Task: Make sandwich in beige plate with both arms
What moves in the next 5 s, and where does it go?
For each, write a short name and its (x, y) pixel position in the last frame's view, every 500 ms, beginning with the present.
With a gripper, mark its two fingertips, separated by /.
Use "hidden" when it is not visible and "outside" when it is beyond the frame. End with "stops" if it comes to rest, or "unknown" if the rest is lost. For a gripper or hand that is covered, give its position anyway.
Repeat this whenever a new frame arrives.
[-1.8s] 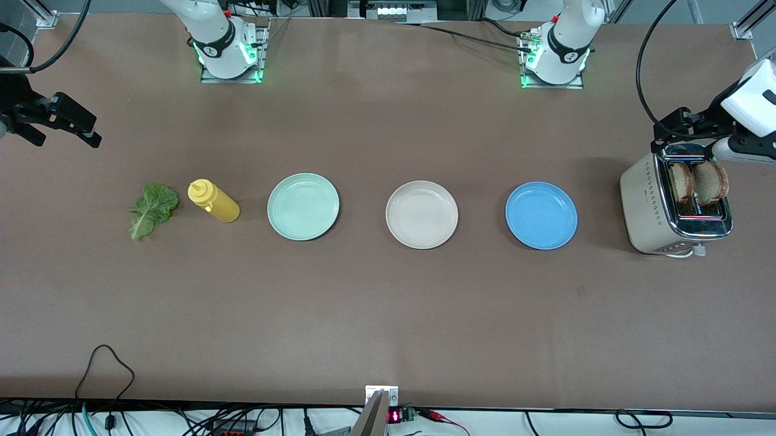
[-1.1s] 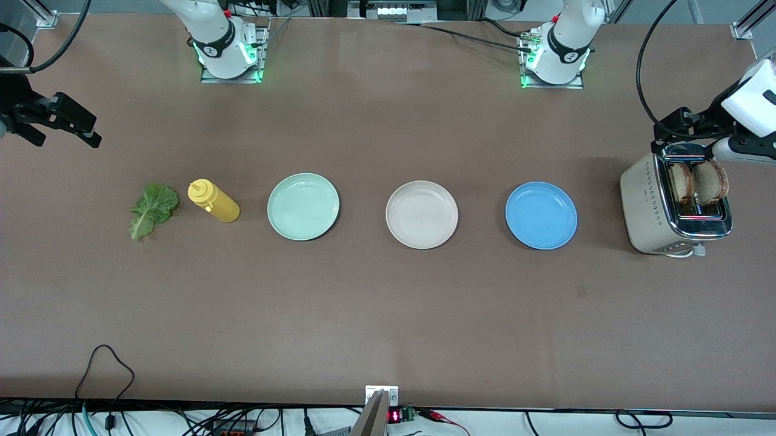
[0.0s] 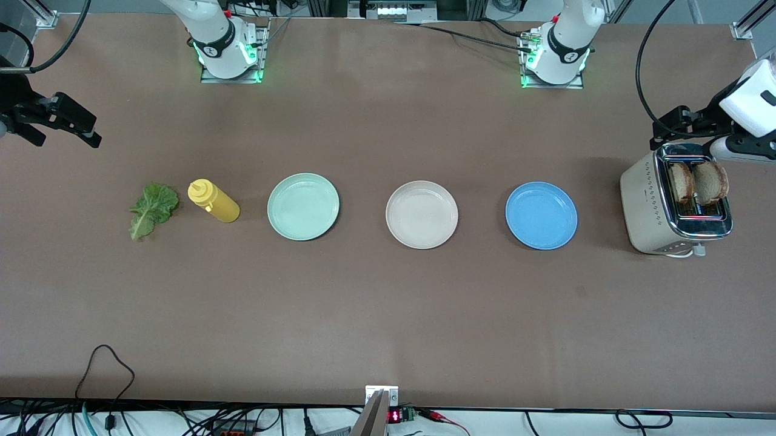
robot's left gripper: (653, 146)/(701, 151) (648, 141)/(694, 147) (662, 159)/(707, 160) (692, 172)/(739, 175) (679, 185)/(722, 189) (672, 186)/(709, 189) (677, 181)/(689, 182) (682, 180)/(685, 181) (695, 181)/(698, 181) (707, 172)/(710, 172) (690, 161)/(693, 162)

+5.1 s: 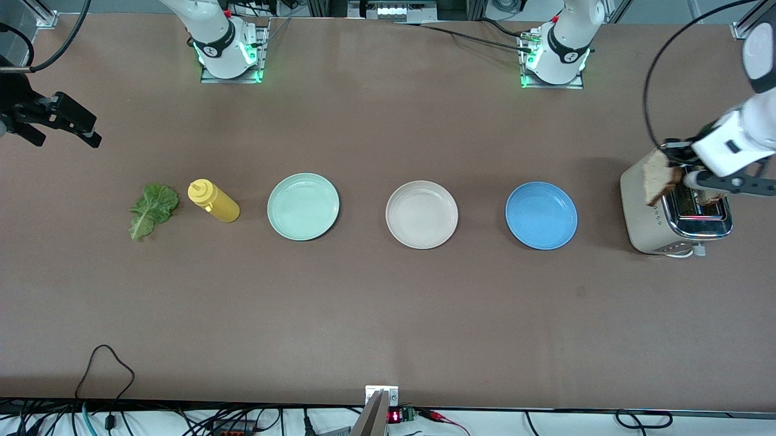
slice of bread: (660, 178) (566, 160) (496, 161) (453, 183) (419, 201) (417, 203) (417, 206) (421, 211) stops
robot's left gripper: (673, 163)/(676, 163) (574, 152)/(577, 152) (502, 146)/(504, 146) (446, 181)/(447, 182) (432, 200)/(432, 201) (432, 202)/(432, 203) (432, 203)/(433, 206) (453, 200)/(461, 220) (497, 193)/(511, 220) (568, 192)/(590, 221) (596, 194)/(623, 223)
robot's right gripper: (44, 142)/(96, 144) (44, 142)/(96, 144) (44, 142)/(96, 144) (44, 142)/(96, 144) (47, 143)/(98, 145) (75, 159)/(122, 160) (103, 173)/(144, 159) (115, 183)/(147, 160) (126, 189)/(143, 158) (141, 197)/(153, 162) (170, 209)/(181, 176)

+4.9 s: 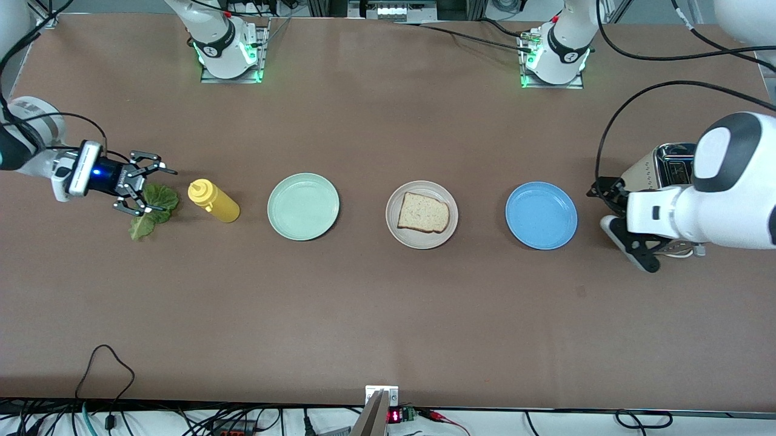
yellow mustard bottle: (215, 201) (215, 201) (215, 201) (219, 202) (223, 202) (225, 202) (223, 212) (233, 221) (247, 229) (285, 227) (324, 219)
robot's left gripper: (589, 192)/(615, 222) (622, 192)/(656, 220) (636, 175)/(674, 203) (651, 166)/(698, 179) (652, 159)/(700, 164) (648, 151)/(695, 157) (643, 149)/(690, 155) stops
robot's right gripper: (165, 209)/(176, 175) (185, 212)/(197, 181) (197, 220)/(209, 190) (216, 224)/(227, 193) (226, 224)/(236, 194) (238, 220)/(245, 197) (240, 224)/(245, 209) (239, 243)/(245, 226) (252, 246)/(257, 228) (277, 242)/(283, 224) (310, 232)/(316, 215)

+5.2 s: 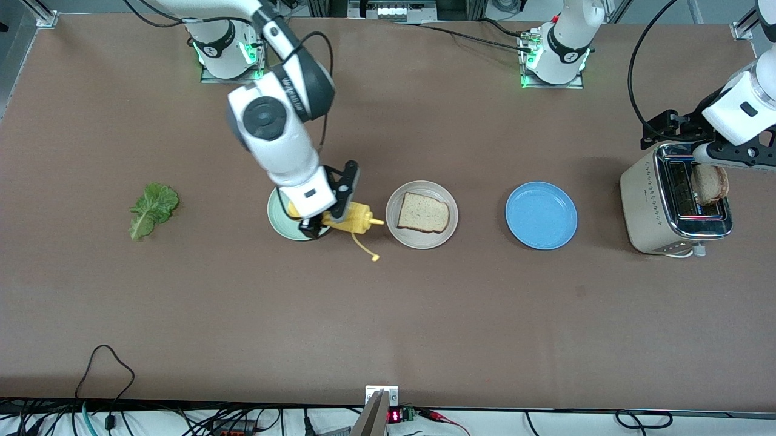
yellow mustard bottle: (336, 216) (362, 209) (376, 204) (370, 206) (356, 213) (338, 218) (300, 215) (251, 204) (224, 189) (214, 183) (221, 187)
robot's right gripper: (323, 229)/(329, 213) (355, 223)/(357, 208) (366, 219)/(365, 206) (366, 220)/(365, 207) (349, 234)/(351, 219) (329, 234)/(335, 216) (285, 230)/(292, 210) (252, 218)/(256, 198) (231, 205)/(233, 187) (234, 196)/(235, 181) (241, 198)/(243, 183)

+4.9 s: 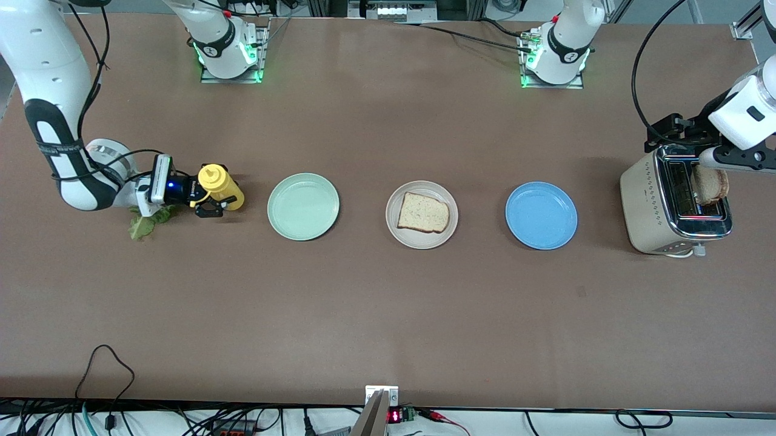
robot's right gripper: (239, 198)/(241, 184) (242, 200)/(244, 186) (241, 203)/(243, 184) (234, 210)/(237, 179) (220, 212)/(225, 181) (201, 209)/(204, 179) (162, 214)/(165, 180) (114, 219)/(122, 184) (92, 218)/(115, 193) (90, 203)/(129, 202) (95, 213)/(132, 220)

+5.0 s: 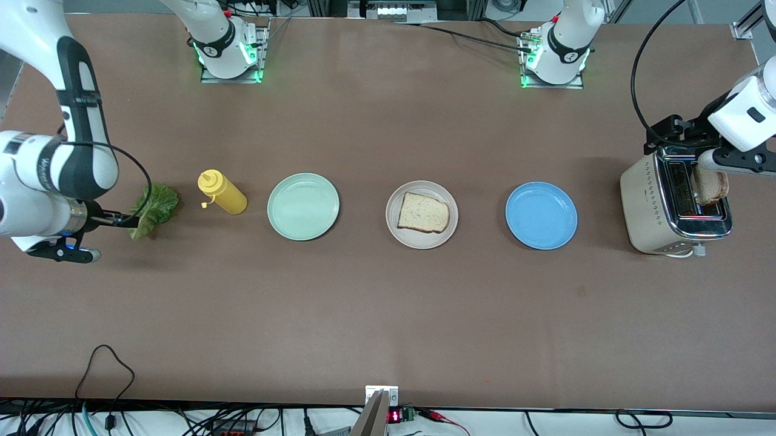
green lettuce leaf: (153, 210) (153, 210) (153, 210) (152, 207) (128, 200) (107, 194) (147, 191) (225, 193) (304, 195) (358, 204) (387, 215)
robot's right gripper: (96, 214)/(133, 221) (114, 223)/(148, 228) (123, 227)/(153, 229) (132, 230)/(139, 230) (117, 224)/(118, 224) (113, 215)/(114, 214) (157, 206)/(157, 204) (247, 172)/(248, 170) (330, 179)/(331, 178) (383, 205)/(384, 203) (409, 212)/(410, 210)

